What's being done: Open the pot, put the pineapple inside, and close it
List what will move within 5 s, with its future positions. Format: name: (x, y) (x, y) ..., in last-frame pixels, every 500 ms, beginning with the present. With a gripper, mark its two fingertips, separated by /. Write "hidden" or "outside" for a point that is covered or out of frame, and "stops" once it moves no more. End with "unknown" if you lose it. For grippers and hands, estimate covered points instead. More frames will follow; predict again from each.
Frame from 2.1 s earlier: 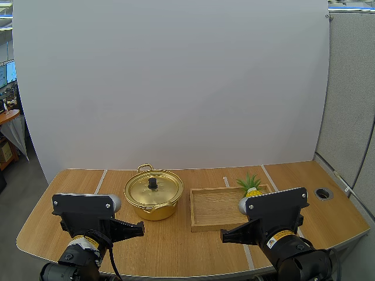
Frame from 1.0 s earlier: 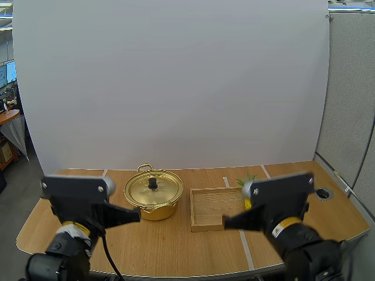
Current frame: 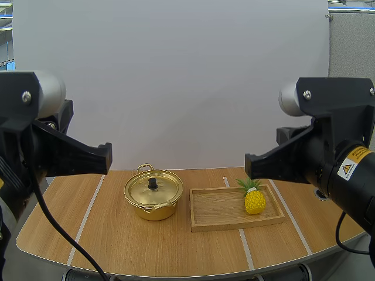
gold pot lid with black knob: (154, 188) (154, 188) (154, 188) (154, 188) (154, 188) (154, 188) (154, 188) (154, 188) (153, 188) (153, 188) (150, 147)
left gripper: (109, 162)/(110, 152) (135, 146)/(136, 140) (150, 149)/(151, 145) (152, 156)/(153, 152) (153, 166)/(155, 160) (160, 174)/(165, 167) (165, 177)/(171, 168) (162, 185)/(168, 175) (163, 184)/(168, 177) (165, 181)/(168, 177) (162, 143)/(165, 139)
right gripper: (248, 170)/(247, 160) (238, 163)/(238, 156) (232, 165)/(232, 159) (230, 170)/(230, 163) stops

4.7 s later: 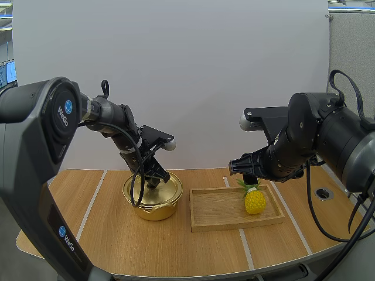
gold pot lid with black knob: (152, 187) (148, 120) (132, 14) hidden hidden hidden hidden hidden hidden hidden hidden
yellow toy pineapple: (253, 196) (253, 196) (253, 196) (253, 196) (253, 196) (253, 196) (253, 196) (253, 196) (253, 195) (253, 192) (254, 189)
left gripper: (165, 180)/(168, 176) (161, 119)/(163, 115) (149, 22)/(152, 18) outside outside outside outside outside outside outside outside
right gripper: (230, 171)/(231, 163) (230, 171)/(231, 163) (230, 171)/(231, 163) (230, 170)/(231, 162) (232, 171)/(233, 163) (238, 174)/(240, 166) (239, 178)/(243, 170) (234, 182)/(241, 175) (231, 184)/(240, 178) stops

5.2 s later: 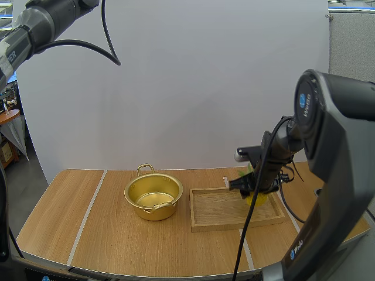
yellow toy pineapple: (254, 187) (224, 155) (184, 145) (161, 164) (155, 180) (157, 190) (157, 193) (156, 196) stops
right gripper: (230, 187)/(241, 180) (200, 160)/(210, 150) (161, 153)/(171, 141) (140, 172)/(150, 160) (135, 185)/(145, 174) (135, 188)/(145, 178) (133, 179)/(143, 168) (131, 169)/(140, 158) (145, 158)/(153, 143) (168, 147)/(176, 124) (212, 209)/(202, 181)

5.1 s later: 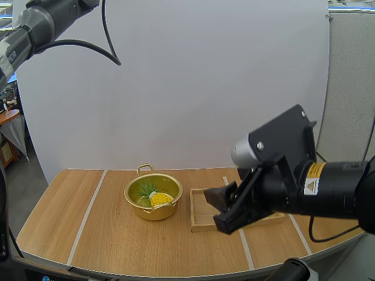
gold pot lid with black knob: hidden hidden hidden hidden hidden (139, 73) (145, 115) (150, 158) (153, 173) (156, 184) (154, 185)
left gripper: outside outside outside outside outside (148, 68)/(154, 61) (155, 106)/(160, 100) (159, 147)/(163, 142) (161, 168)/(165, 163) (163, 179)/(168, 174) (162, 181)/(166, 176)
right gripper: (221, 225)/(207, 196) (223, 239)/(230, 203) stops

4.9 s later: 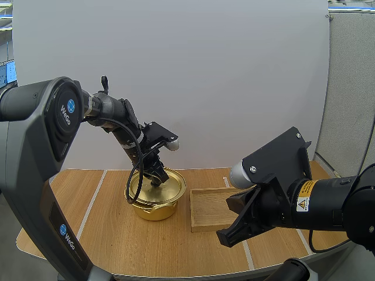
gold pot lid with black knob: (156, 186) (148, 184) (150, 186) (152, 187) stops
left gripper: (163, 181)/(168, 177) (155, 180)/(159, 175) (157, 181)/(160, 173) (159, 183)/(162, 170) (162, 184)/(163, 168) (155, 160)/(161, 146) (149, 137)/(159, 124) (143, 132)/(153, 110) (144, 177)/(153, 142) (151, 214)/(143, 171) (151, 198)/(141, 168)
right gripper: (221, 239)/(229, 203) (221, 239)/(229, 203) (221, 239)/(229, 203) (221, 239)/(229, 203) (221, 239)/(229, 203) (221, 239)/(229, 203) (221, 239)/(229, 203) (221, 239)/(229, 203) (221, 239)/(229, 203) (222, 236)/(231, 201) (227, 212)/(235, 188)

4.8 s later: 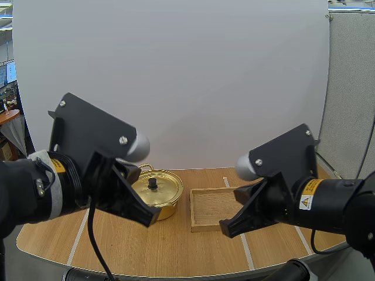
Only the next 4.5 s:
left gripper: (155, 217)/(138, 174) (144, 170)/(145, 160) (131, 156)/(131, 148) (134, 178)/(134, 171) (137, 201)/(137, 195) (139, 221)/(139, 215) (141, 226)/(140, 220) (142, 231)/(142, 226) stops
right gripper: (223, 229)/(236, 194) (234, 187)/(233, 179) (229, 187)/(229, 179) (225, 208)/(225, 201) (223, 222)/(223, 216) (224, 231)/(224, 225) (224, 233)/(224, 227) (224, 236)/(224, 230) stops

